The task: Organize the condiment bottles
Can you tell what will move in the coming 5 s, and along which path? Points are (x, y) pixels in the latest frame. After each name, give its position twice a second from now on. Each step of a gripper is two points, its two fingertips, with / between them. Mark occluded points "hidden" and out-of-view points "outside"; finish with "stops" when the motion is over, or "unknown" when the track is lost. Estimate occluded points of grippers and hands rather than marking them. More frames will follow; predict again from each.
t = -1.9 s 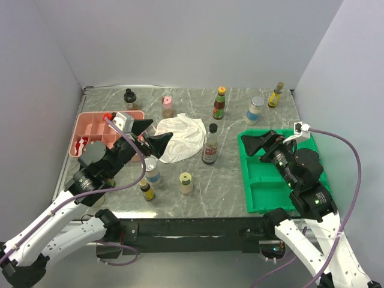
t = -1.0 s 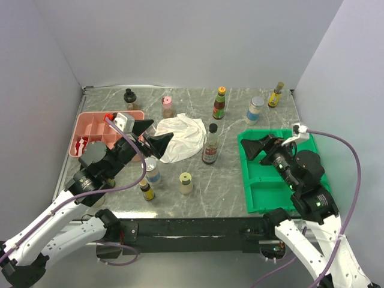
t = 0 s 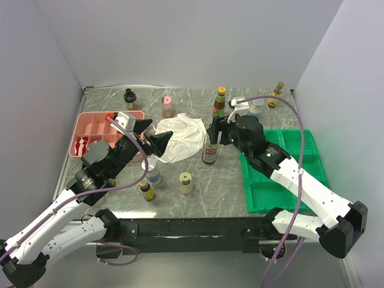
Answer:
clear bottle with black cap and red label: (210, 146) (210, 146) (214, 140) (220, 132) (265, 137) (305, 147) (315, 169) (317, 182) hidden (317, 186) (317, 186)
robot's right gripper: (208, 130)/(224, 126) (205, 130)/(216, 128) (209, 129)/(217, 128) (227, 112)/(235, 114) (280, 113)/(286, 119) (321, 131)/(327, 139) (331, 152)/(337, 160) (336, 168)/(340, 176) (337, 169)/(340, 177) (338, 169)/(341, 177) (338, 165)/(345, 181)

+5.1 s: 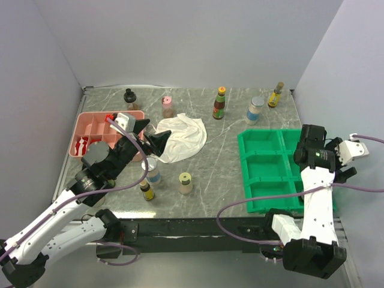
robot's left gripper: (150, 120)/(170, 131) (149, 119)/(169, 130) (148, 119)/(169, 130) (132, 119)/(154, 126) stops
robot's right gripper: (338, 162)/(346, 182) (328, 144)/(343, 166) (262, 125)/(280, 132) (201, 160)/(217, 155) (176, 180)/(191, 172) (176, 181)/(188, 175) (180, 181)/(189, 176) (190, 173)/(201, 170) (245, 135)/(255, 141) (291, 137)/(297, 148) (309, 148)/(313, 159)

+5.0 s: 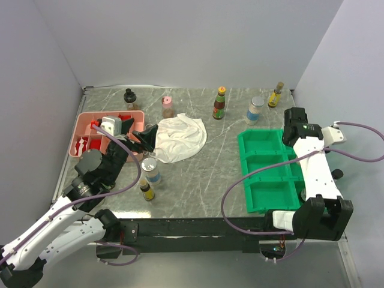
robot's right gripper: (309, 148)/(313, 159) (316, 149)/(319, 160) (315, 151)/(318, 162) (315, 151)/(318, 161) (314, 152)/(317, 162) (313, 148)/(318, 163) (312, 145)/(318, 158) (314, 146)/(318, 160) (325, 159)/(324, 175) (330, 165)/(328, 179) (332, 167)/(330, 181)

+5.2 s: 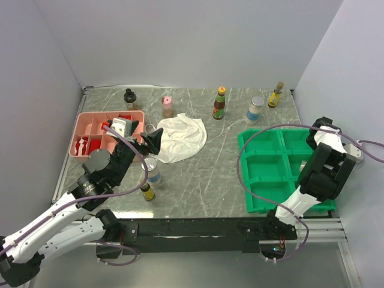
spice jar with pale yellow lid: (308, 166) (308, 166) (308, 166) (305, 165) (300, 163) (294, 160) (292, 159) (291, 159) (291, 160) (291, 161) hidden
robot's left gripper: (139, 121)/(162, 128) (138, 121)/(162, 128) (138, 121)/(161, 128) (137, 121)/(160, 128) (134, 121)/(158, 127) (132, 120)/(156, 127) (132, 120)/(155, 127) (132, 120)/(155, 127) (132, 120)/(155, 127) (128, 120)/(152, 126) (125, 120)/(149, 125)
robot's right gripper: (331, 166)/(330, 180) (329, 164)/(330, 177) (328, 165)/(329, 175) (324, 162)/(325, 171) (314, 156)/(317, 166) (306, 150)/(309, 159) (301, 148)/(304, 158) (297, 148)/(301, 158) (294, 146)/(301, 160) (264, 133)/(276, 140) (237, 136)/(247, 137)

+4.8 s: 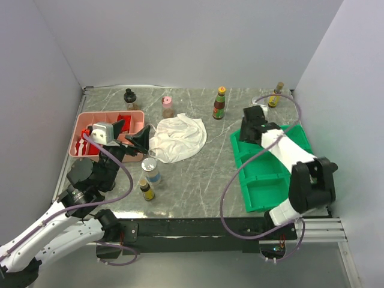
spice jar with pink lid: (167, 107) (167, 107) (167, 107) (167, 107) (167, 107) (167, 107) (167, 107) (167, 107) (173, 109) (212, 125) (216, 155)
robot's left gripper: (125, 120)/(149, 125) (125, 120)/(150, 125) (126, 120)/(150, 125) (126, 120)/(151, 125) (128, 120)/(152, 125) (138, 91)/(161, 89) (160, 98)/(176, 98) (159, 100)/(174, 100) (164, 99)/(173, 100) (206, 113)/(216, 117) (211, 149)/(221, 153)
robot's right gripper: (245, 138)/(256, 140) (230, 135)/(239, 135) (224, 142)/(229, 142) (229, 143)/(233, 144) (229, 144)/(234, 144) (214, 130)/(233, 130) (224, 136)/(243, 136) (226, 137)/(245, 137) (229, 137)/(248, 137) (235, 139)/(255, 140) (244, 141)/(263, 143)

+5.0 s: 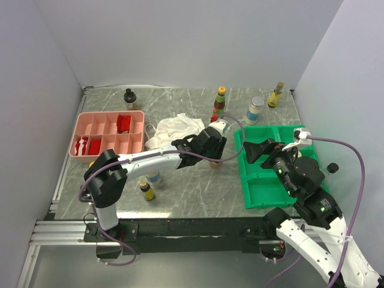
spice jar with pink lid: (216, 157) (218, 163) (218, 163) (218, 163) (218, 163) (218, 163) (218, 162) (233, 150) (277, 129) hidden (311, 143)
robot's left gripper: (211, 150)/(221, 154) (211, 153)/(224, 159) (204, 149)/(223, 156) (156, 104)/(175, 103) (144, 116)/(165, 116) (143, 113)/(165, 114) (143, 113)/(165, 114) (143, 113)/(165, 115) (145, 114)/(167, 116) stops
robot's right gripper: (244, 142)/(263, 143) (242, 143)/(262, 145) (236, 143)/(255, 145) (222, 146)/(240, 148) (214, 157)/(230, 156) (212, 159)/(226, 157) (214, 158)/(225, 157) (216, 138)/(228, 139) (272, 115)/(281, 122) (313, 129)/(320, 139) (316, 140)/(321, 150)

